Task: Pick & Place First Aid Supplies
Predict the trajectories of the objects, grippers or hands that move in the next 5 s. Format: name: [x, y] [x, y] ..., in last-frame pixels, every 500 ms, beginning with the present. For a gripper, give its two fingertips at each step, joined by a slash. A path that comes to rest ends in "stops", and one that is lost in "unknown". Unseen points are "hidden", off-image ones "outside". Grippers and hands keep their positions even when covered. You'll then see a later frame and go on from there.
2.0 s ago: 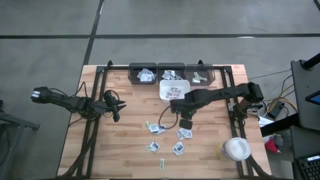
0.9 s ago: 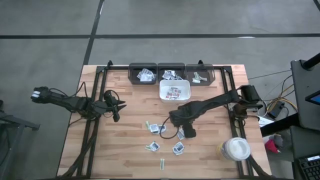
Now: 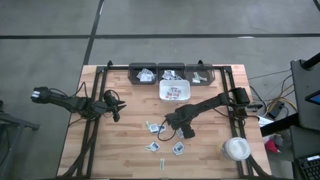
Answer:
square antiseptic wipe packet: [184, 132] [183, 130] hidden [154, 111] hidden hidden hidden hidden [167, 75] stops
robot's right gripper: [184, 129]/[183, 126] [183, 127]/[183, 126] [187, 124]/[187, 124] [157, 118]/[157, 118] [162, 74]/[162, 74] [176, 67]/[176, 67] [177, 72]/[177, 72] [177, 73]/[177, 73] [178, 75]/[180, 73] [182, 91]/[184, 89] [190, 114]/[190, 111]

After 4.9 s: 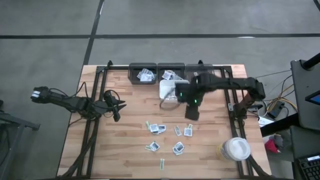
square antiseptic wipe packet: [188, 132] [188, 132] [188, 132] [188, 132] [188, 132] hidden [187, 131] hidden hidden hidden [177, 71]
robot's right gripper: [189, 111]/[190, 109] [184, 125]/[184, 121] [185, 128]/[184, 123] [186, 131]/[185, 126] [186, 131]/[185, 126] [186, 130]/[185, 126] [185, 126]/[185, 125] [184, 129]/[184, 129] [171, 110]/[171, 110] [173, 71]/[173, 71] [173, 67]/[173, 67]

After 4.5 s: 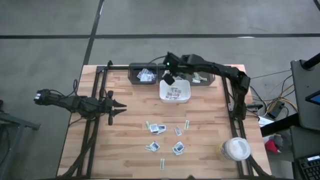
robot's right gripper: [173, 71]/[173, 71] [173, 67]/[173, 67] [174, 68]/[175, 68] [180, 79]/[181, 77] [173, 104]/[173, 103] [176, 124]/[177, 121] [176, 128]/[177, 123] [176, 128]/[178, 124] [177, 128]/[179, 125] [178, 126]/[178, 126] [172, 124]/[172, 124]

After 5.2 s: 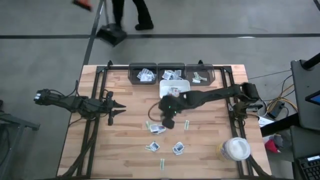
robot's right gripper: [162, 117]/[162, 117] [166, 83]/[166, 83] [172, 89]/[172, 88] [172, 89]/[171, 88] [165, 97]/[165, 94] [164, 124]/[164, 122] [183, 130]/[184, 127] [189, 123]/[190, 120] [187, 123]/[188, 120] [188, 122]/[188, 121] [192, 127]/[192, 127]

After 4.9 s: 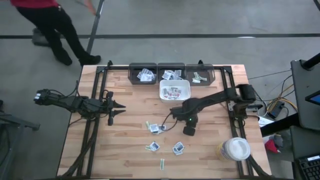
green wrapped bandage: hidden [185, 113] [195, 76] [198, 70] [199, 72] [199, 74] [200, 75] hidden [200, 75] stops
robot's right gripper: [192, 126]/[192, 126] [186, 113]/[186, 113] [199, 73]/[199, 73] [203, 69]/[203, 69] [201, 72]/[201, 72] [199, 71]/[199, 71] [201, 74]/[203, 72] [186, 89]/[187, 88] [181, 121]/[181, 119] [182, 139]/[184, 136] [182, 142]/[184, 139]

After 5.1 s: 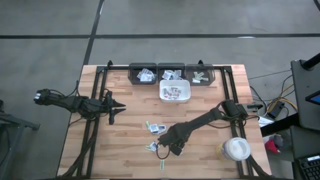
square antiseptic wipe packet: [179, 147] [179, 147] [180, 146] [181, 145] hidden hidden hidden [178, 71] hidden hidden [171, 73]
robot's right gripper: [182, 143]/[184, 139] [180, 145]/[182, 142] [181, 144]/[183, 141] [183, 142]/[183, 142] [178, 137]/[178, 137] [169, 86]/[169, 86] [180, 66]/[180, 66] [177, 65]/[177, 65] [174, 68]/[174, 68] [179, 69]/[180, 67] [175, 88]/[176, 87]

